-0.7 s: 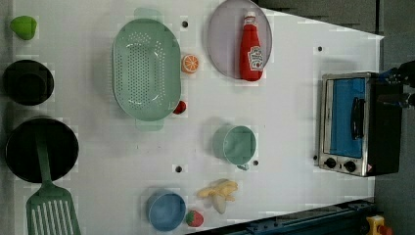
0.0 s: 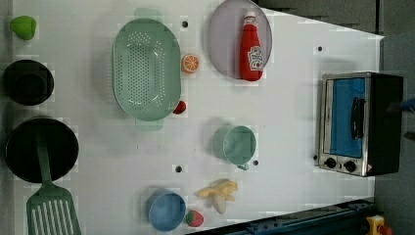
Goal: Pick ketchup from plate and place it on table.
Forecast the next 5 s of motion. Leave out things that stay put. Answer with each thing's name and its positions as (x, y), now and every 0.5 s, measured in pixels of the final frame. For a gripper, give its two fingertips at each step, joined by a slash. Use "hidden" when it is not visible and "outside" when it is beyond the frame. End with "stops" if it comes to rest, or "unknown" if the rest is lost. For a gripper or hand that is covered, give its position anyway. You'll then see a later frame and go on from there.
red ketchup bottle: (251, 49) (251, 49) (251, 49) (251, 49) (252, 46) (255, 39) (254, 35) (272, 32) (297, 42) (309, 75) (322, 108)
black robot gripper: (388, 108)/(405, 135) (327, 91)/(345, 114) (279, 78)/(298, 95) (257, 70)/(276, 80) (247, 61)/(262, 66) (242, 51)/(251, 54) (239, 50)/(246, 52) (256, 48)/(264, 51) (280, 57)/(287, 61) (292, 90)/(299, 94) (304, 123)/(311, 127)

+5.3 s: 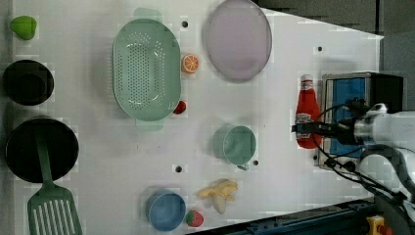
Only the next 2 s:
red ketchup bottle: (307, 115) (276, 118) (271, 119) stops
black robot gripper: (291, 128)/(298, 131) (269, 128)/(285, 135) (310, 124)/(325, 144) (358, 119)/(373, 154) (392, 115)/(406, 161)

